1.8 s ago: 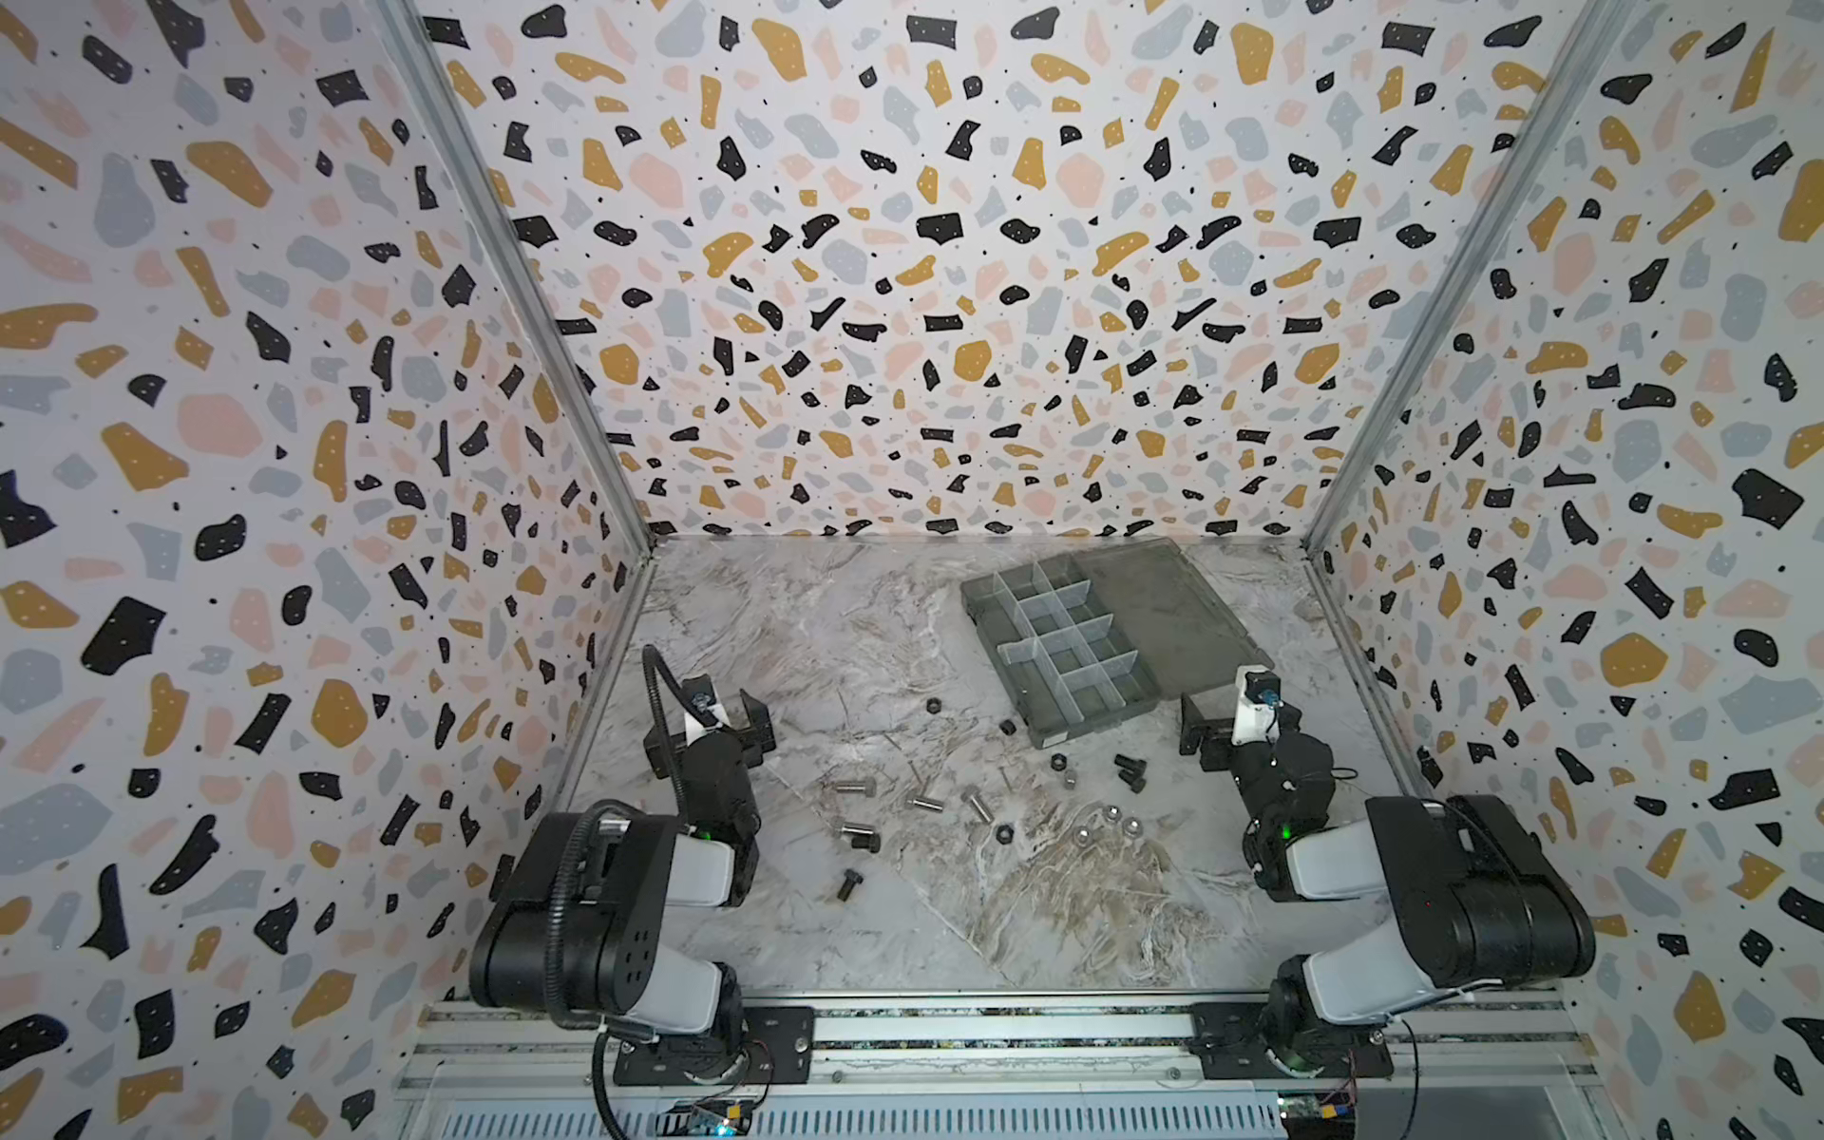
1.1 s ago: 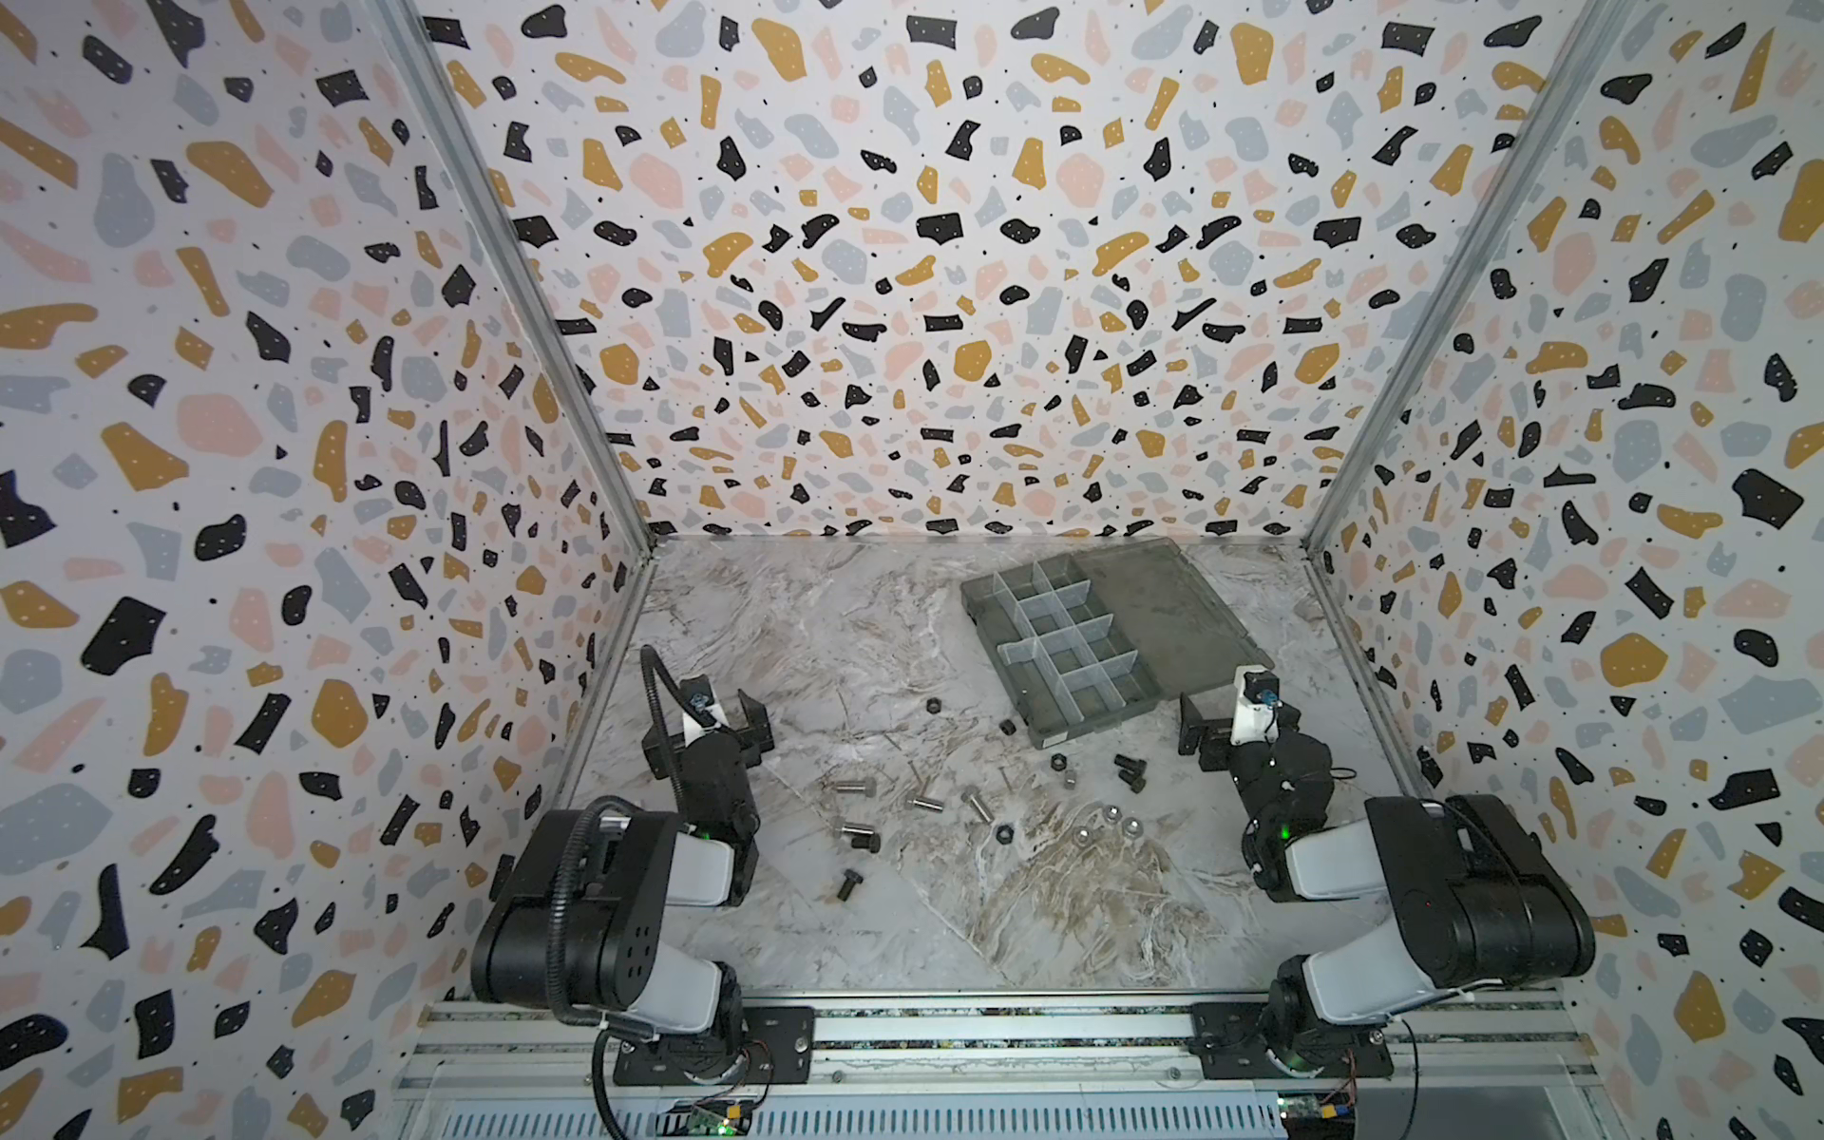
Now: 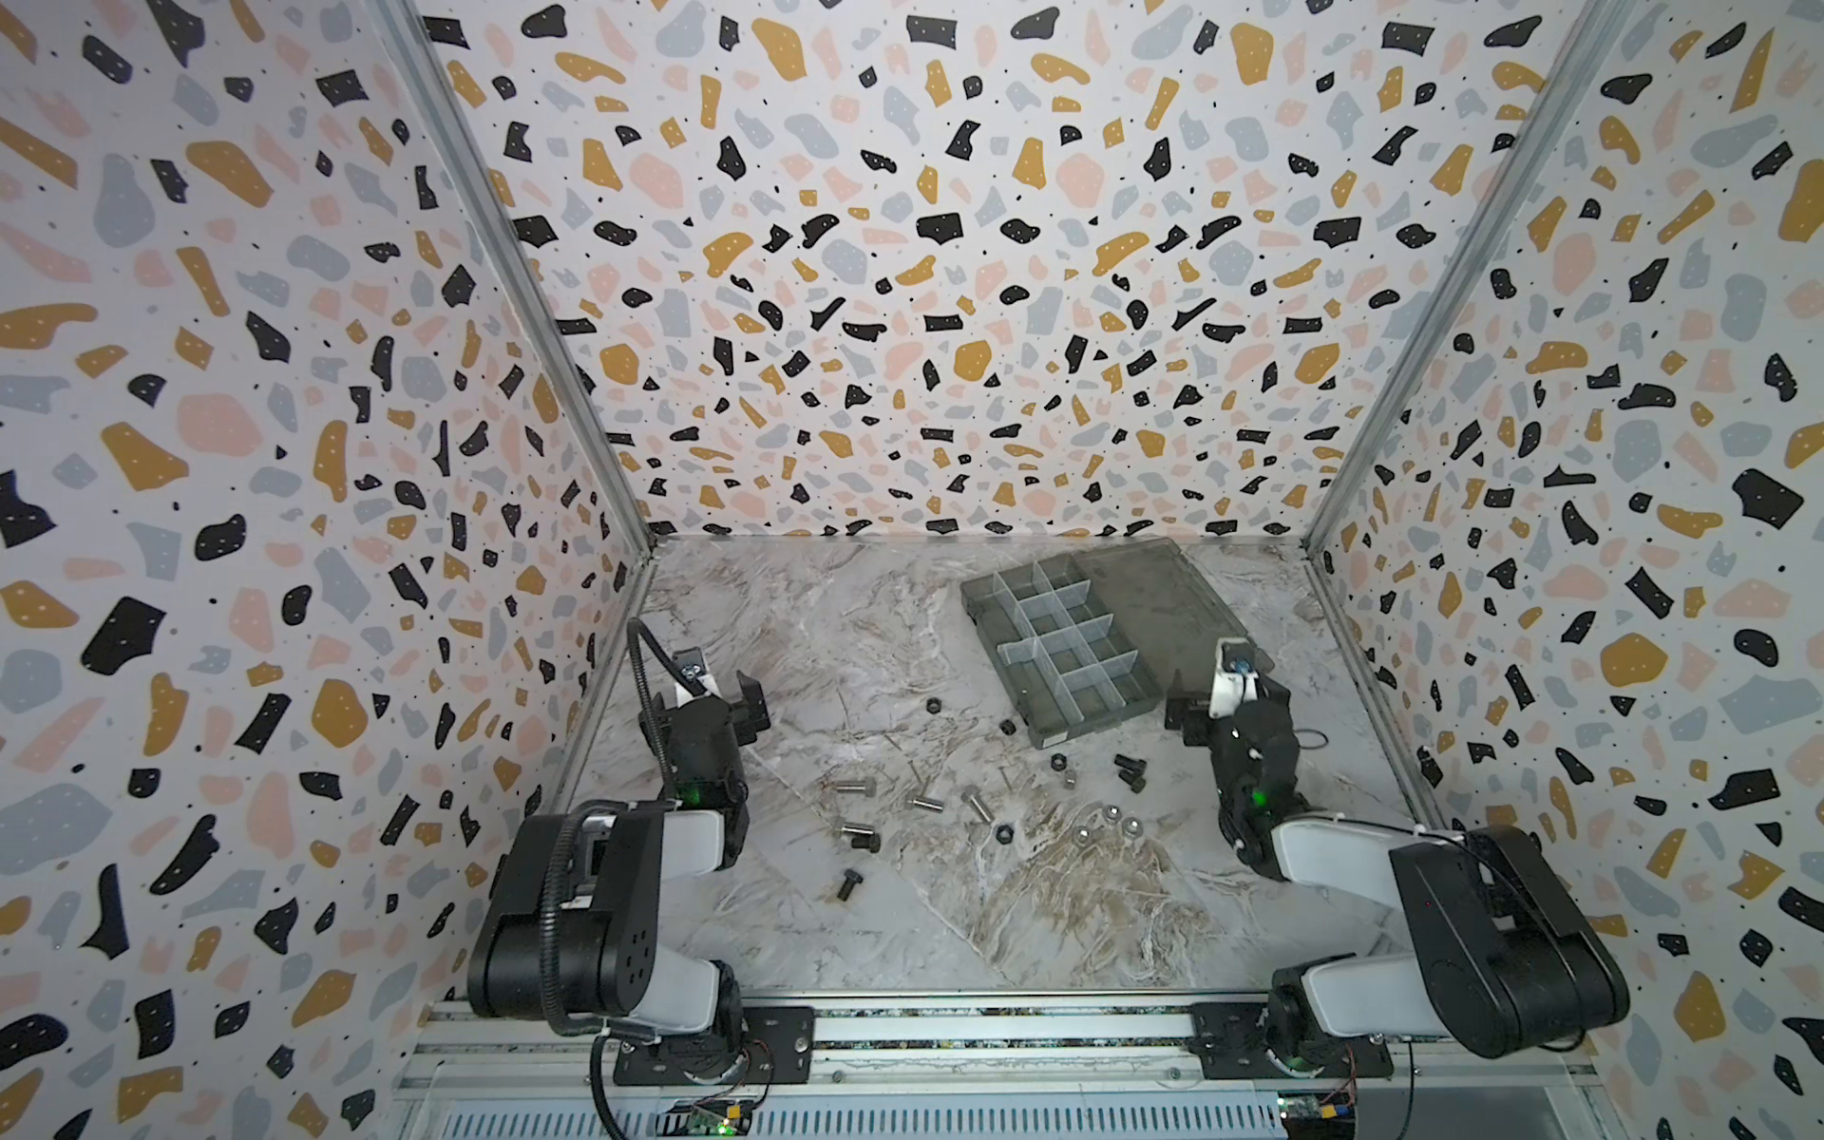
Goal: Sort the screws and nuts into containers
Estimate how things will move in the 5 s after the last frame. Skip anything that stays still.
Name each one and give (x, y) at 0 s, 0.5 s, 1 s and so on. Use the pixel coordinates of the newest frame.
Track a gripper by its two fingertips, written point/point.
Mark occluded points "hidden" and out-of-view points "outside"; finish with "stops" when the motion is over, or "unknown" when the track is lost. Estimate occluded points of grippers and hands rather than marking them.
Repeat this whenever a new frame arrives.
robot's left gripper: (662, 698)/(735, 678) (669, 691)/(743, 675) (759, 663)/(826, 657) (802, 757)/(862, 749) (816, 789)/(873, 787) (825, 788)/(876, 789) (831, 787)/(877, 789) (841, 785)/(874, 787) (847, 759)/(880, 761) (896, 666)/(929, 668) (958, 602)/(988, 601)
robot's right gripper: (1180, 672)/(1254, 673) (1134, 630)/(1208, 632) (1096, 668)/(1159, 673) (1117, 638)/(1188, 641) (1057, 684)/(1117, 676) (1022, 744)/(1074, 724) (1022, 746)/(1074, 725) (1024, 750)/(1076, 730) (1032, 740)/(1086, 723) (1065, 711)/(1121, 701) (1069, 703)/(1125, 698)

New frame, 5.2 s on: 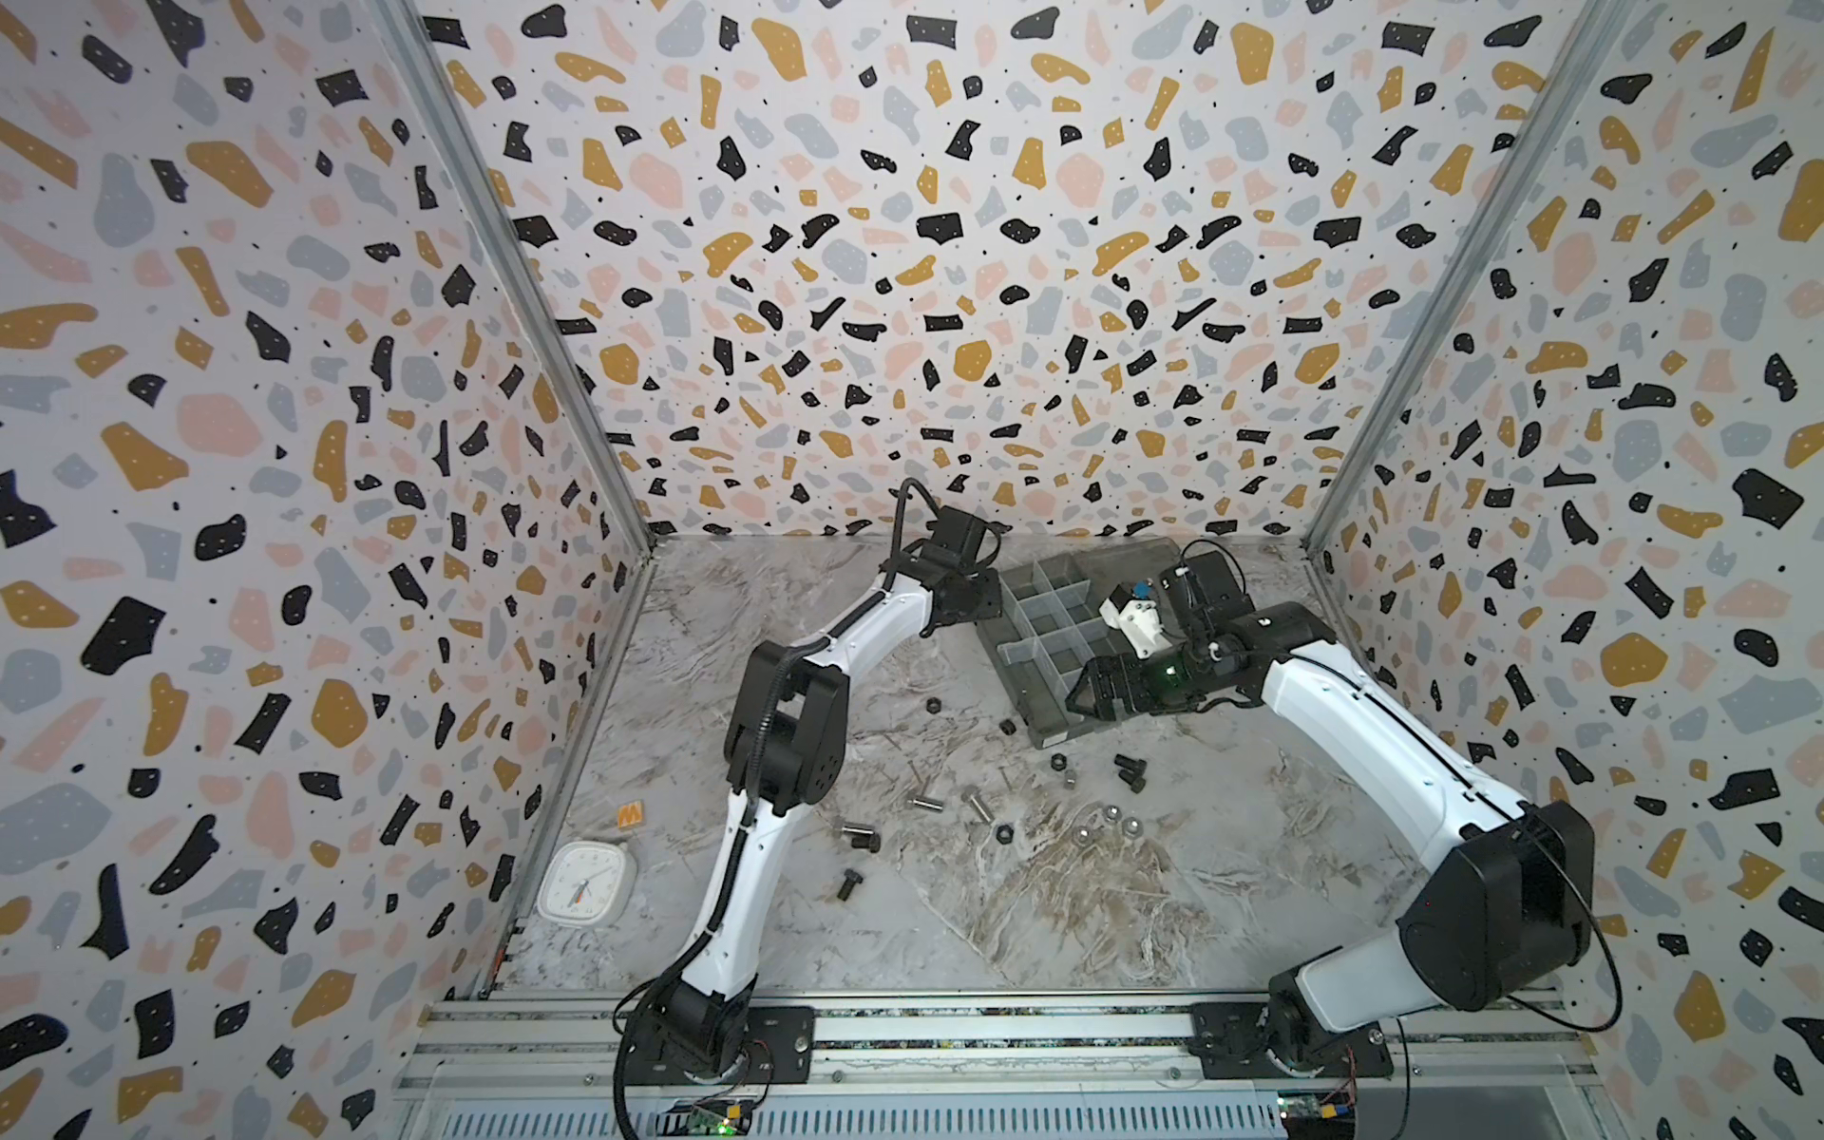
silver bolt: (977, 807) (977, 807) (977, 807) (977, 807) (977, 807) (977, 807) (977, 807) hidden hidden (978, 796) (972, 717)
robot's left gripper: (977, 606)/(1005, 602) (1001, 606)/(1029, 601) (998, 605)/(1025, 601) (989, 612)/(1023, 607) (970, 616)/(1009, 614) (890, 735)/(934, 737) (946, 784)/(990, 792) (950, 805)/(991, 812) (965, 802)/(995, 808) (974, 798)/(989, 801) (956, 684)/(970, 686)
robot's right gripper: (1069, 704)/(1125, 700) (1073, 699)/(1129, 699) (1075, 699)/(1132, 700) (1074, 701)/(1130, 701) (1075, 704)/(1133, 703) (1054, 738)/(1110, 729) (1057, 746)/(1113, 735) (1072, 746)/(1130, 737) (1085, 739)/(1145, 733) (1088, 737)/(1149, 732) (1086, 714)/(1147, 709)

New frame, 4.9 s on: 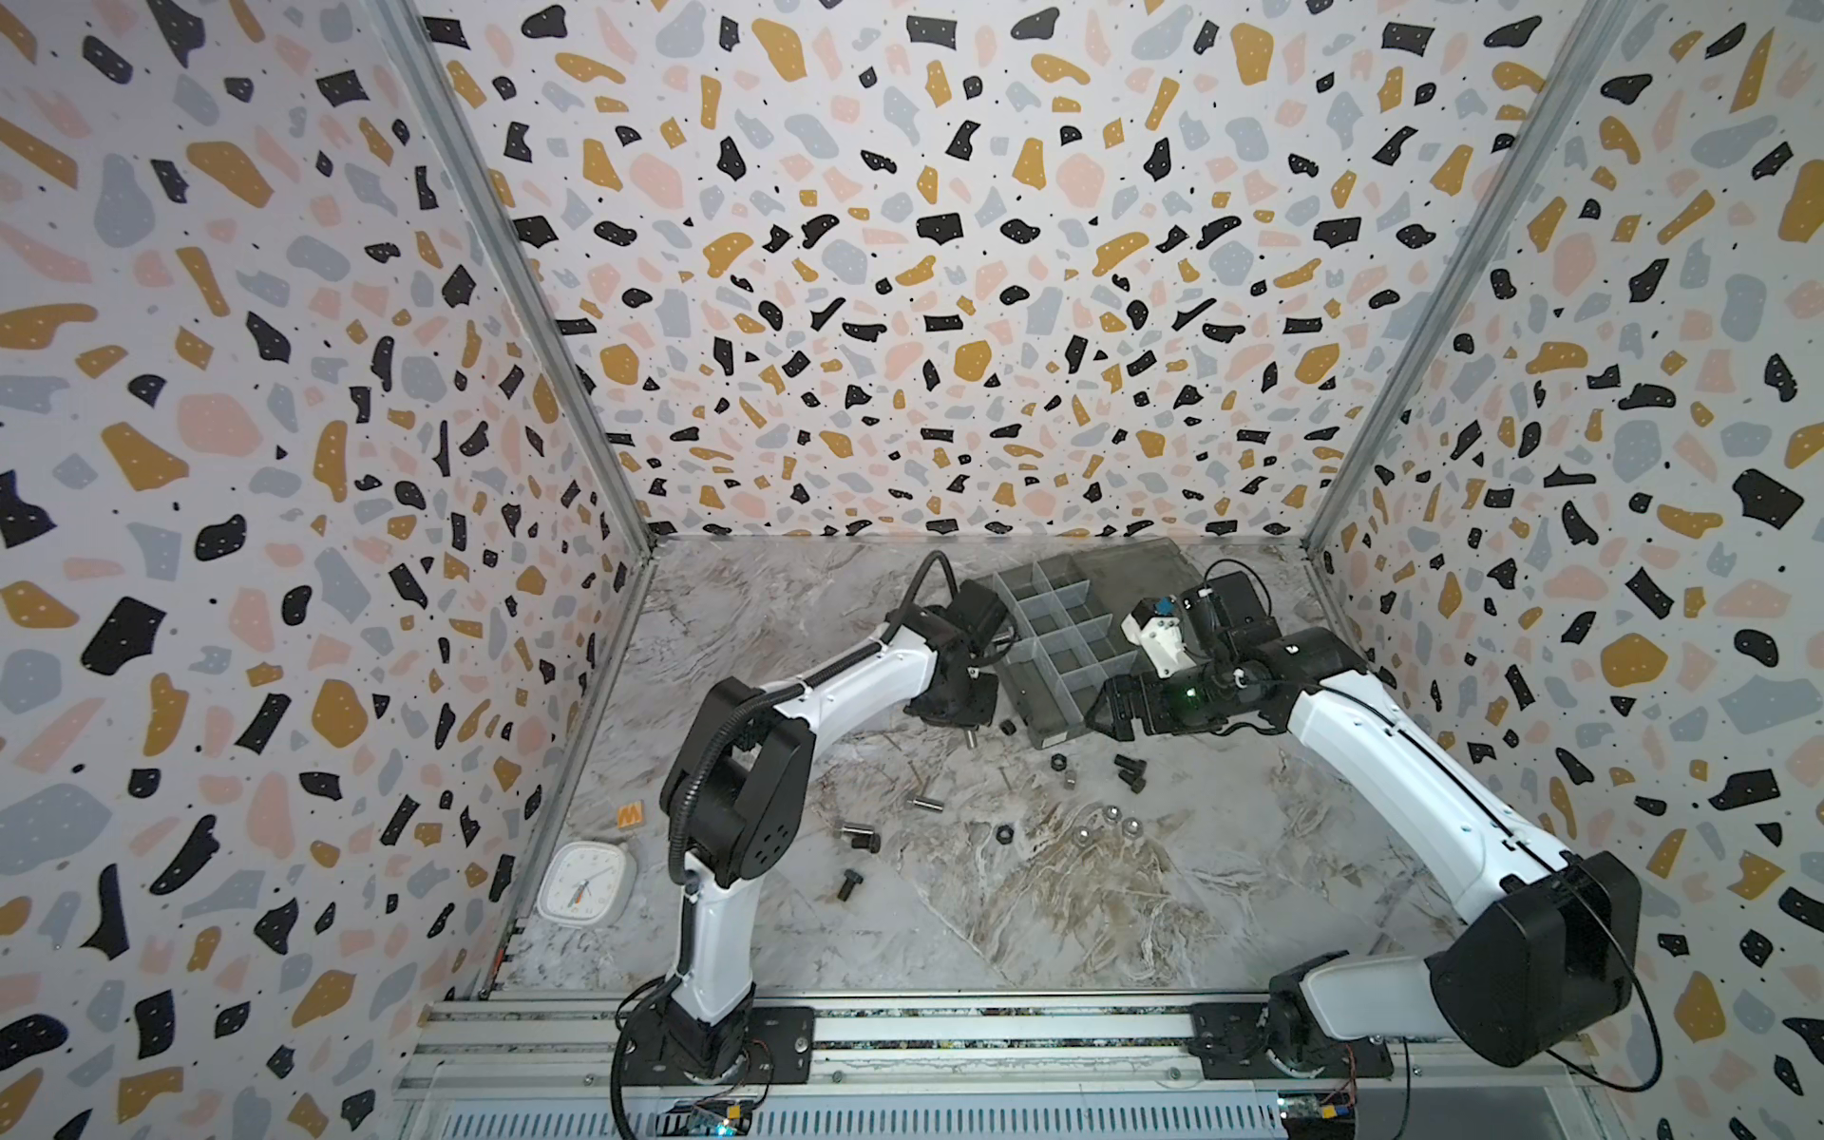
silver bolt: (969, 732) (983, 653) hidden hidden (992, 607) (992, 607) (992, 607) (992, 607) (992, 607) (992, 607) hidden
robot's left gripper: (959, 718)/(974, 720) (970, 607)/(984, 606) (998, 609)/(1010, 606) (989, 604)/(1021, 597) (926, 700)/(963, 702) (910, 785)/(950, 791) (897, 799)/(943, 807) (907, 796)/(948, 805) (904, 802)/(944, 812) (911, 801)/(942, 810) (953, 705)/(984, 714)
robot's right gripper: (1088, 720)/(1149, 716) (1062, 675)/(1120, 673) (1042, 635)/(1098, 636) (1046, 638)/(1102, 638) (1047, 710)/(1104, 702) (1037, 747)/(1093, 732) (1040, 752)/(1097, 737) (1043, 753)/(1100, 738) (1046, 752)/(1103, 738) (1048, 756)/(1105, 741) (1050, 736)/(1108, 722)

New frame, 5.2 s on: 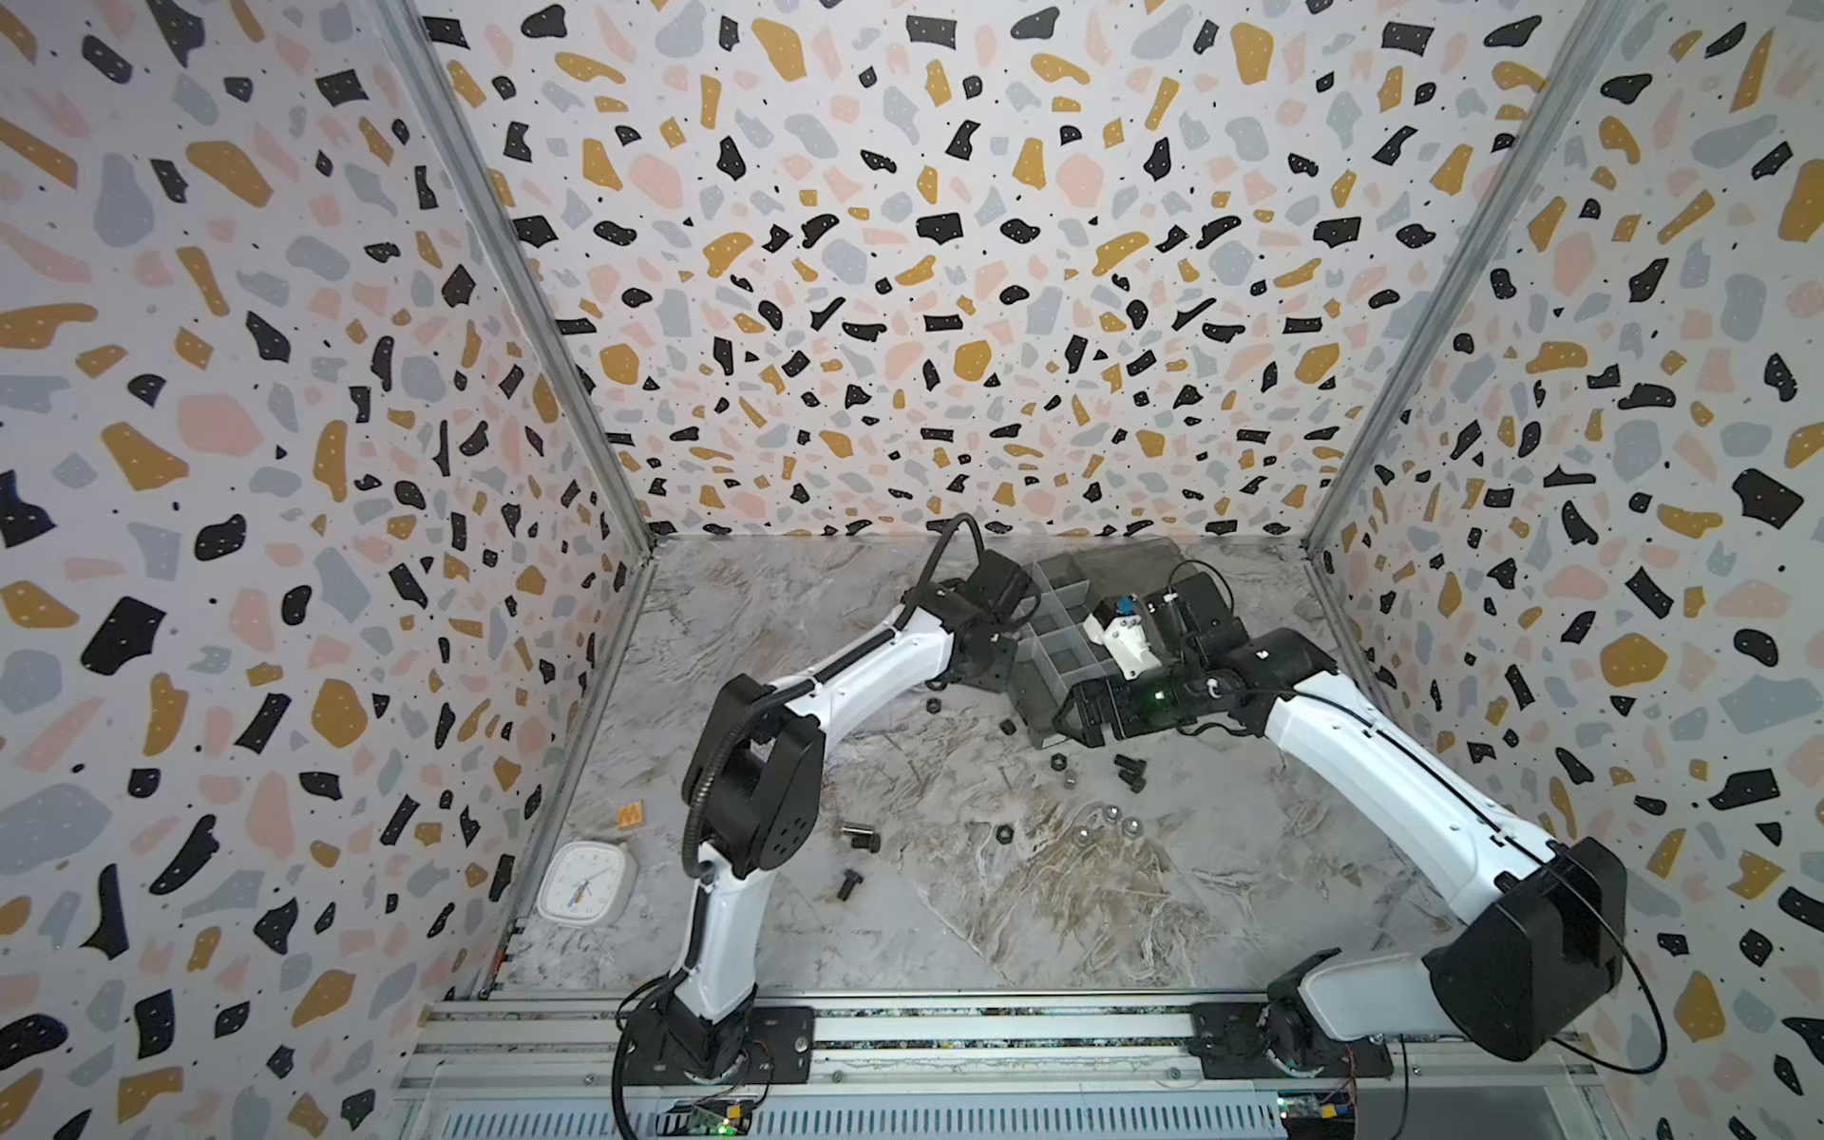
robot's left gripper: (963, 665)/(994, 672) (979, 615)/(1007, 619) (992, 616)/(1019, 618) (993, 607)/(1030, 608) (942, 639)/(983, 645) (833, 781)/(881, 787) (816, 821)/(868, 826) (827, 824)/(876, 829) (832, 830)/(871, 834) (845, 802)/(879, 807) (928, 656)/(958, 660)
robot's right gripper: (1056, 724)/(1114, 711) (1074, 701)/(1134, 694) (1066, 687)/(1125, 680) (1059, 675)/(1115, 668) (1024, 702)/(1080, 684) (1006, 760)/(1059, 733) (1002, 773)/(1054, 743) (1012, 780)/(1066, 752) (1013, 781)/(1068, 753) (1016, 779)/(1071, 750) (1050, 728)/(1109, 710)

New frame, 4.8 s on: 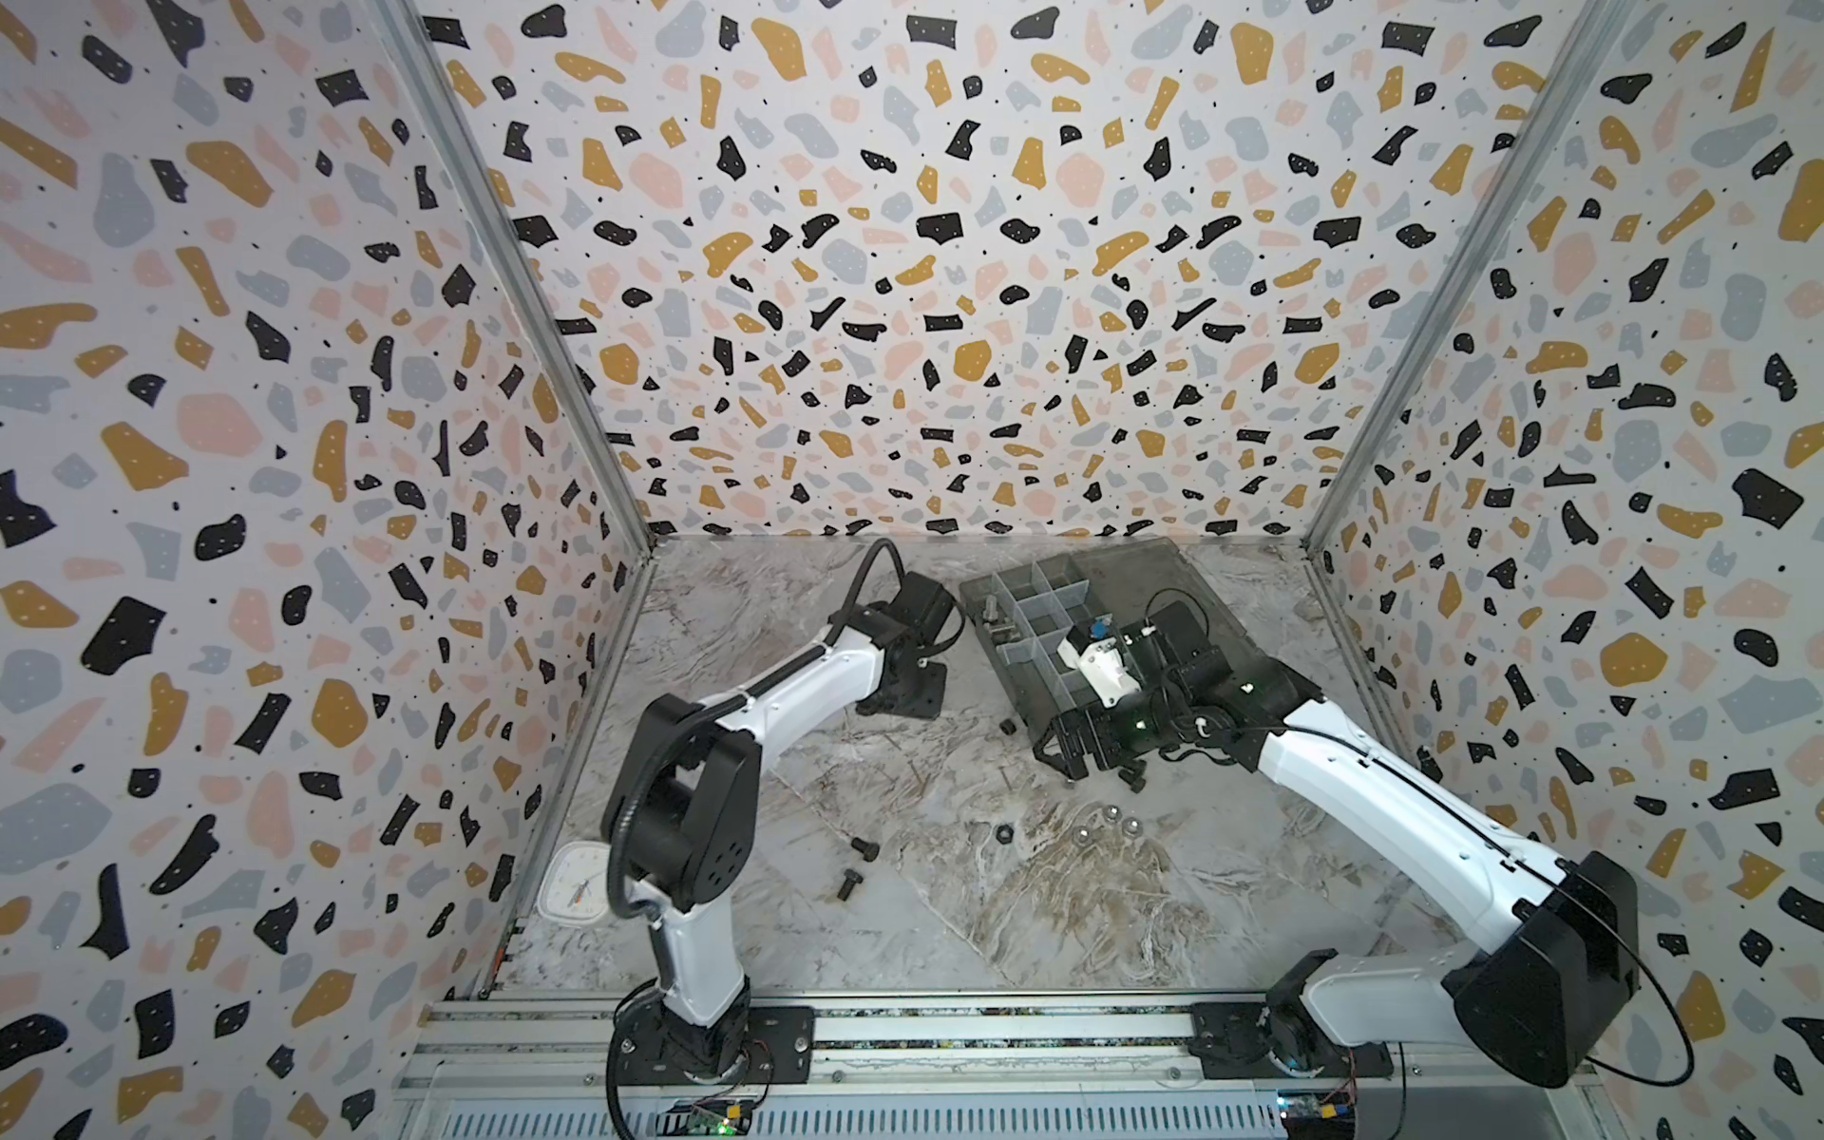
robot's left gripper: (897, 701)/(929, 706) (977, 617)/(1005, 620) (996, 617)/(1025, 618) (994, 617)/(1033, 619) (947, 629)/(993, 636) (866, 745)/(914, 755) (826, 821)/(877, 829) (832, 838)/(879, 846) (843, 848)/(882, 856) (853, 847)/(874, 851) (914, 739)/(934, 744)
robot's right gripper: (1037, 751)/(1094, 728) (1068, 698)/(1128, 685) (1079, 683)/(1138, 675) (1076, 682)/(1135, 675) (1089, 722)/(1147, 721) (1084, 743)/(1139, 743) (1039, 766)/(1094, 754) (1034, 773)/(1089, 757) (1038, 778)/(1093, 762) (1040, 780)/(1096, 763) (1065, 759)/(1122, 749)

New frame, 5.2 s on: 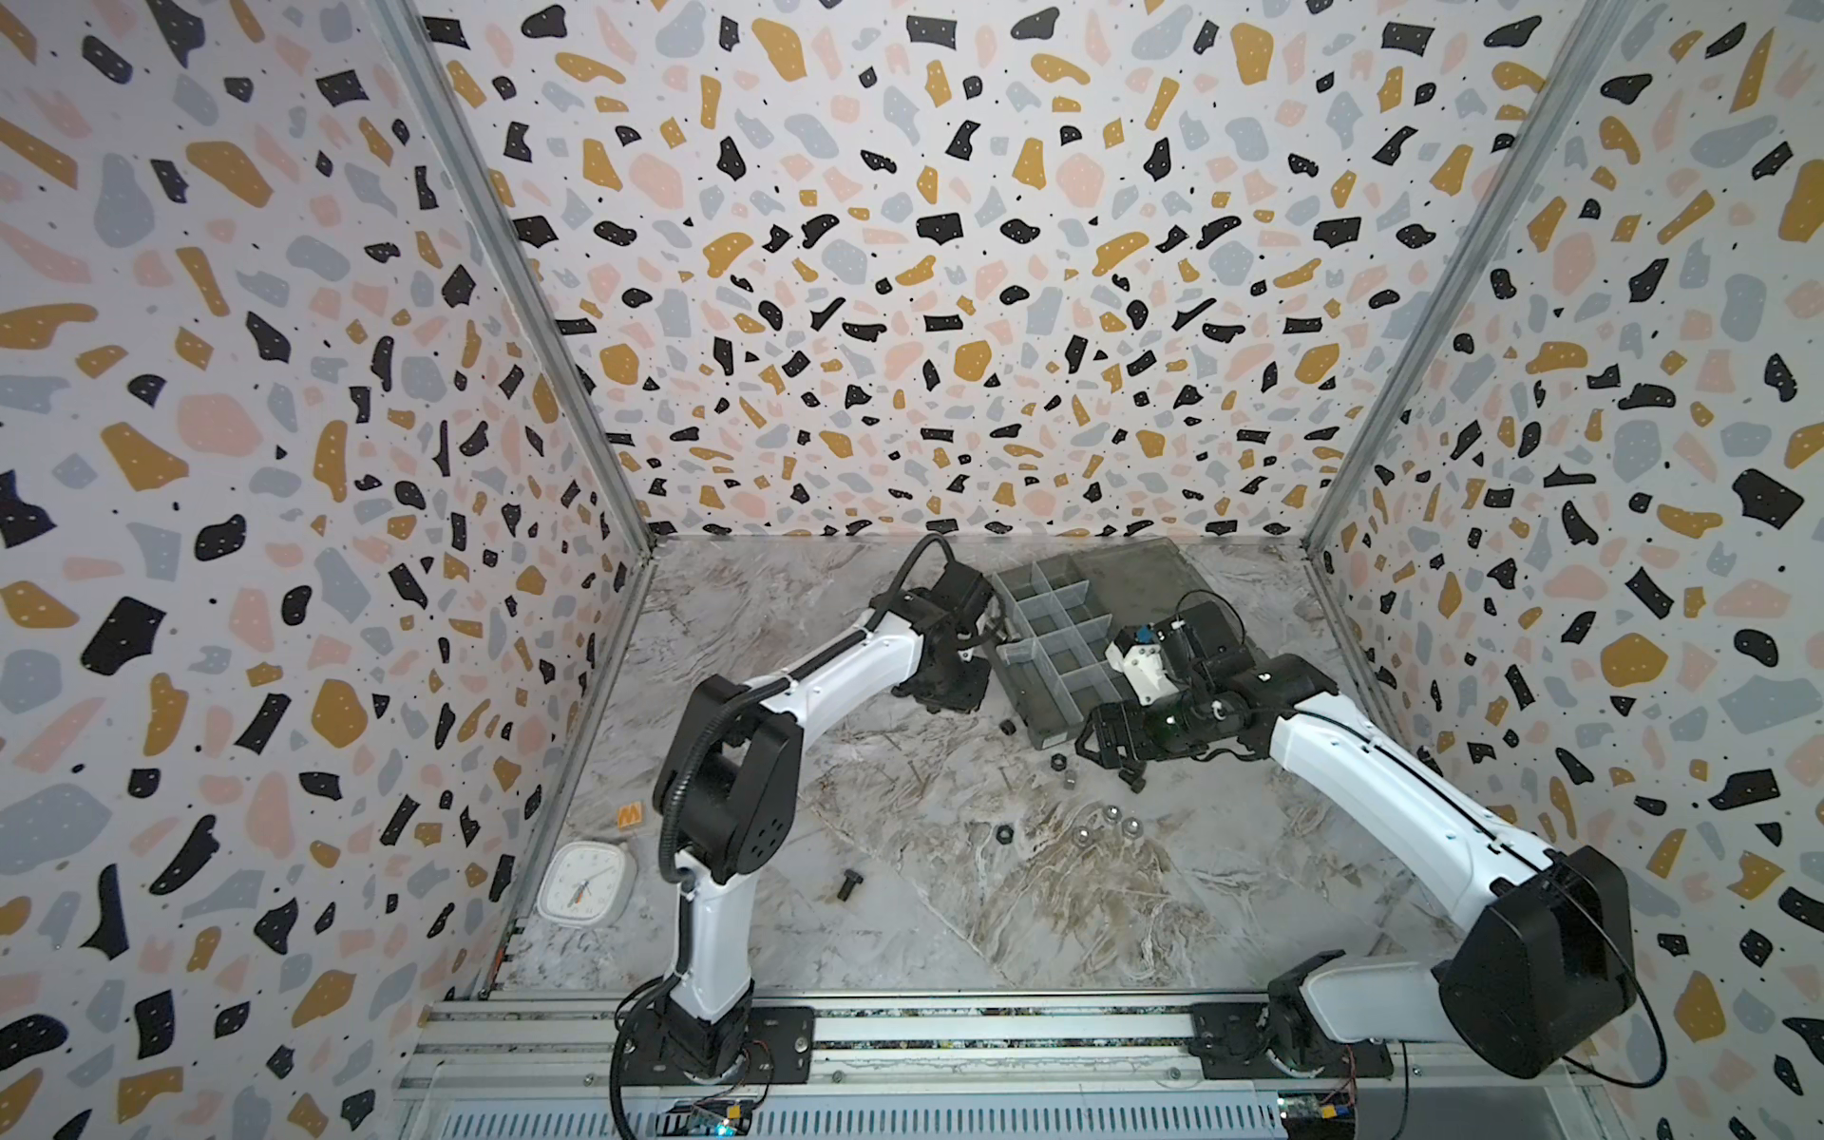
robot's left gripper: (954, 699)/(974, 704) (1045, 679)/(1064, 685) (1028, 684)/(1061, 695) (910, 736)/(950, 745) (836, 865)/(882, 861) (832, 892)/(873, 885) (855, 878)/(866, 877) (909, 806)/(920, 806) (1008, 677)/(1018, 679) (1030, 687)/(1040, 689) (1020, 681)/(1053, 687)
robot's right gripper: (1078, 748)/(1136, 740) (1102, 726)/(1160, 722) (1094, 710)/(1151, 707) (1059, 727)/(1114, 715) (1008, 766)/(1058, 743) (999, 783)/(1047, 755) (993, 824)/(1038, 789) (1030, 771)/(1083, 749) (1078, 720)/(1136, 714) (1103, 718)/(1158, 719) (1113, 746)/(1160, 748)

